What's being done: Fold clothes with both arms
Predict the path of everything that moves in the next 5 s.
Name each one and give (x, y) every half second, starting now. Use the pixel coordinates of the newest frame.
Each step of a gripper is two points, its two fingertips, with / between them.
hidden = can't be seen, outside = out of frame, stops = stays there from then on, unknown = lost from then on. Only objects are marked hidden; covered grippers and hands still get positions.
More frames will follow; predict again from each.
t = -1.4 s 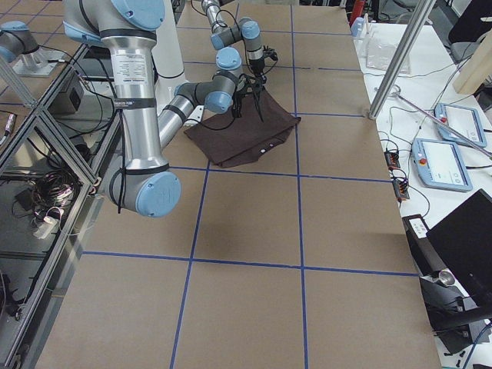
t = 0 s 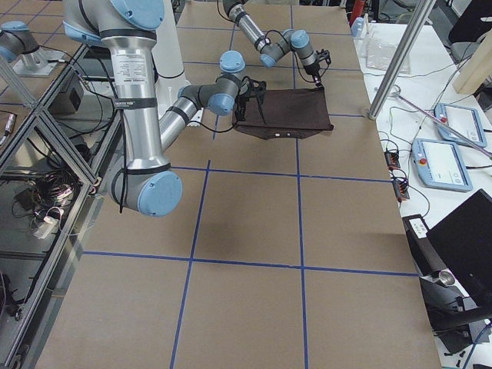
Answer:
robot's left gripper: (320, 89)/(321, 89) (328, 76)/(329, 84) (320, 71)/(322, 80) (308, 58)/(308, 66) (305, 55)/(306, 63) (305, 55)/(305, 63) (305, 55)/(305, 62) (305, 55)/(305, 63) (303, 52)/(304, 60) stops
robot's right gripper: (247, 102)/(243, 120) (252, 107)/(249, 124) (257, 108)/(255, 123) (251, 108)/(250, 121) (242, 111)/(241, 122) (242, 111)/(241, 121) (240, 117)/(239, 126) (239, 118)/(239, 127) (238, 121)/(237, 129) (238, 129)/(237, 138) (248, 113)/(249, 124)

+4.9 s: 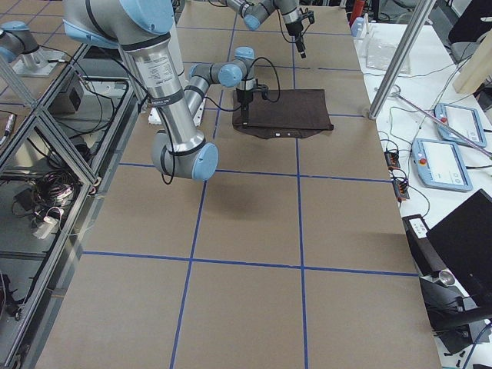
robot's left gripper: (303, 51)/(303, 58) (303, 50)/(303, 58) (302, 50)/(303, 57) (302, 50)/(302, 57) (302, 50)/(302, 57) (302, 50)/(302, 57) (301, 49)/(302, 56) (296, 52)/(296, 58) (260, 72)/(264, 78) (235, 84)/(241, 90) (233, 88)/(239, 95)
robot's right gripper: (245, 119)/(245, 128) (253, 106)/(254, 117) (247, 112)/(248, 122) (245, 116)/(246, 126) (244, 119)/(245, 129) (245, 124)/(247, 133) (245, 135)/(247, 145) (256, 123)/(257, 135) (260, 109)/(262, 123) (260, 105)/(262, 120) (261, 104)/(262, 119)

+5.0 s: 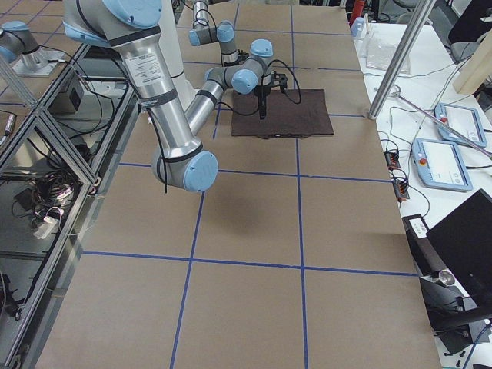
robot's right gripper: (261, 104)/(262, 119) (261, 104)/(262, 119) (261, 104)/(262, 119) (261, 104)/(263, 119) (261, 104)/(263, 119) (261, 105)/(263, 119) (260, 106)/(260, 120) (251, 105)/(244, 118) (242, 113)/(231, 124) (243, 120)/(231, 130) (242, 123)/(231, 132)

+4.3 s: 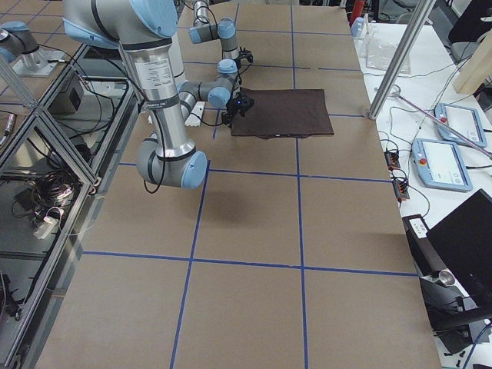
robot's right gripper: (242, 117)/(230, 128) (243, 122)/(231, 132) (241, 124)/(229, 133) (239, 124)/(228, 133) (235, 126)/(231, 129) (236, 126)/(235, 126) (238, 122)/(235, 125) (242, 119)/(230, 128) (241, 121)/(229, 130) (240, 123)/(227, 131) (238, 125)/(228, 131)

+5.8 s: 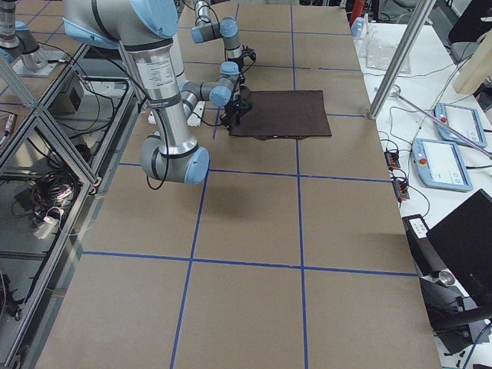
dark brown shirt: (280, 115) (280, 115) (279, 114) (279, 114) (275, 113) (270, 111) (266, 109) (274, 109) (277, 108) (280, 109) (282, 110)
robot's left gripper: (242, 90)/(242, 90) (242, 90)/(242, 90) (242, 90)/(242, 90) (240, 88)/(240, 88) (227, 84)/(228, 84) (215, 78)/(215, 78) (233, 73)/(233, 74) (260, 72)/(260, 72) (270, 74)/(270, 74) (282, 77)/(284, 78) (309, 68)/(315, 74)
robot's right gripper: (237, 125)/(229, 130) (236, 125)/(231, 128) (234, 125)/(234, 125) (234, 121)/(233, 121) (227, 113)/(227, 114) (221, 109)/(221, 109) (237, 109)/(237, 109) (265, 104)/(265, 104) (283, 110)/(283, 111) (293, 113)/(292, 114) (320, 120)/(315, 127)

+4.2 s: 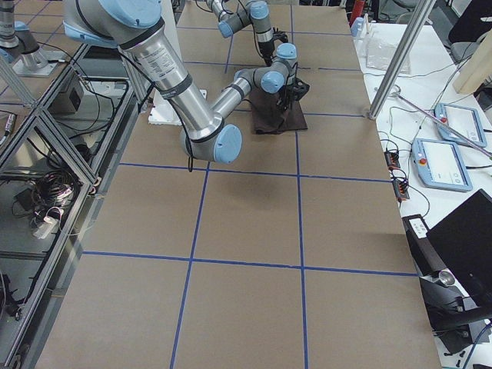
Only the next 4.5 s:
robot's left gripper: (272, 75)/(272, 75) (292, 77)/(295, 80) (311, 64)/(318, 72) (316, 44)/(319, 52) (309, 2)/(307, 11) outside outside outside stops
robot's right gripper: (285, 111)/(285, 111) (302, 116)/(300, 118) (327, 121)/(320, 130) (344, 136)/(340, 150) (340, 188)/(344, 209) (294, 227)/(298, 254) (275, 225)/(278, 253) (272, 227)/(274, 255) (266, 228)/(265, 256) (263, 236)/(260, 264)

